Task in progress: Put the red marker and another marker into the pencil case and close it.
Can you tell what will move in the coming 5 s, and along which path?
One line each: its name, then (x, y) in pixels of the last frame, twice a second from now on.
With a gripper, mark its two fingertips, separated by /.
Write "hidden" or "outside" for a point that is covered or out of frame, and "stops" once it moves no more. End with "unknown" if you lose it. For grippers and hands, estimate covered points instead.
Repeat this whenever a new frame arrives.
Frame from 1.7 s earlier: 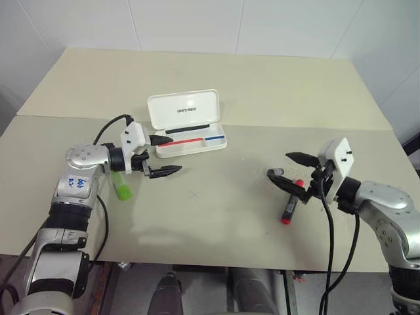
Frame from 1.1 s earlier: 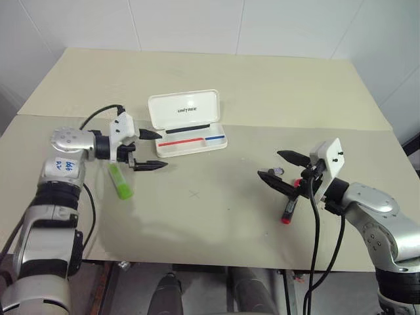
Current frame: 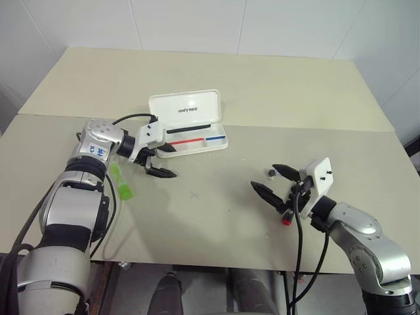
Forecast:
white pencil case: (188, 124) (188, 124) (188, 124) (193, 138) (201, 155) (210, 173) (211, 178) stops
left gripper: (177, 151)/(177, 176) (178, 151)/(179, 165) (179, 151)/(181, 156) (176, 166)/(177, 171) (180, 185)/(181, 191) (188, 204)/(189, 210) (189, 203)/(187, 217) (195, 195)/(191, 224) (201, 189)/(197, 223) (182, 172)/(177, 207) (176, 169)/(171, 205)
right gripper: (272, 165)/(251, 182) (272, 162)/(251, 179) (273, 159)/(251, 177) (284, 164)/(265, 183) (297, 170)/(279, 190) (305, 175)/(287, 195) (304, 173)/(286, 192) (306, 172)/(286, 191) (308, 180)/(287, 195) (304, 190)/(282, 198) (299, 188)/(285, 194)

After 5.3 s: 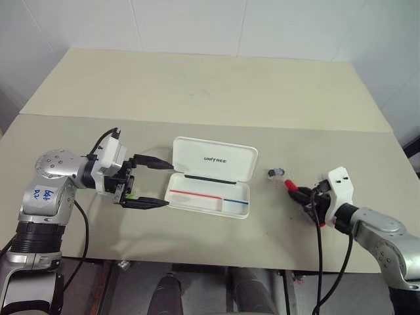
red and black marker: (305, 203) (265, 171) (217, 186) stops
green highlighter: (120, 181) (120, 181) (120, 181) (120, 181) (120, 181) (120, 181) (120, 181) (117, 182) (119, 180) (124, 177) (145, 142)
left gripper: (174, 167)/(169, 203) (166, 163)/(163, 198) (159, 169)/(160, 203) (159, 169)/(161, 203) (159, 166)/(161, 200) (133, 146)/(155, 167) (95, 174)/(133, 180) (87, 178)/(129, 181) (96, 176)/(131, 178) (116, 174)/(131, 176) (143, 137)/(154, 145)
right gripper: (296, 188)/(288, 192) (253, 157)/(247, 168) (205, 178)/(201, 188) (199, 175)/(196, 188) (196, 159)/(189, 191) (239, 172)/(236, 207) (271, 178)/(273, 212) (264, 172)/(265, 204) (263, 171)/(262, 201) (264, 167)/(262, 198) (267, 165)/(263, 195)

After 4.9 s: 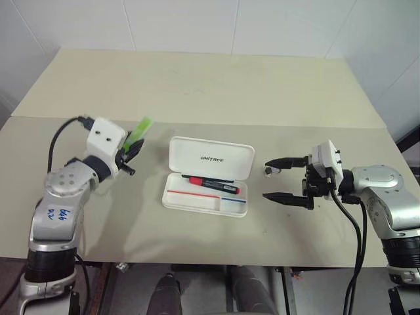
green highlighter: (135, 137) (186, 162) (196, 182) (194, 194) (193, 199) stops
small gray eraser: (276, 173) (276, 173) (276, 173) (276, 173) (276, 173) (276, 173) (276, 173) (272, 169) (275, 160) (263, 168) (233, 197)
left gripper: (132, 132)/(144, 139) (187, 157)/(192, 170) (199, 176)/(200, 191) (197, 188)/(196, 202) (197, 184)/(196, 212) (202, 176)/(201, 207) (191, 176)/(189, 211) (190, 174)/(189, 211) (184, 165)/(184, 203) (172, 160)/(170, 198) (163, 160)/(161, 194)
right gripper: (265, 164)/(262, 195) (273, 167)/(267, 197) (277, 170)/(268, 200) (277, 173)/(268, 202) (277, 173)/(268, 203) (287, 163)/(278, 188) (276, 159)/(272, 180) (272, 162)/(269, 175) (276, 157)/(272, 165) (264, 166)/(260, 174) (237, 190)/(233, 201)

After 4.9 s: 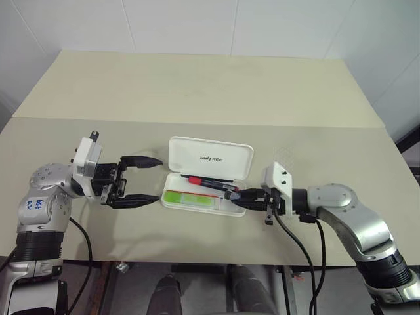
white pencil case: (211, 177) (211, 177) (211, 177) (211, 177) (211, 177) (211, 180) (210, 188) (209, 195) stops
small gray eraser: (232, 196) (234, 200) (236, 205) (238, 209) (238, 209) (238, 209) (238, 209) (238, 209) hidden hidden hidden
left gripper: (163, 163)/(160, 198) (164, 151)/(163, 182) (165, 139)/(166, 167) (167, 130)/(170, 149) (174, 132)/(175, 136) (183, 140)/(184, 142) (188, 157)/(190, 160) (192, 177)/(192, 180) (195, 185)/(194, 187) (195, 164)/(193, 182) (188, 148)/(185, 183)
right gripper: (235, 192)/(231, 201) (247, 183)/(243, 201) (259, 174)/(254, 200) (271, 166)/(265, 199) (280, 163)/(271, 195) (294, 165)/(286, 198) (299, 164)/(293, 198) (296, 164)/(291, 198) (296, 167)/(291, 201) (298, 163)/(293, 197) (301, 161)/(297, 193)

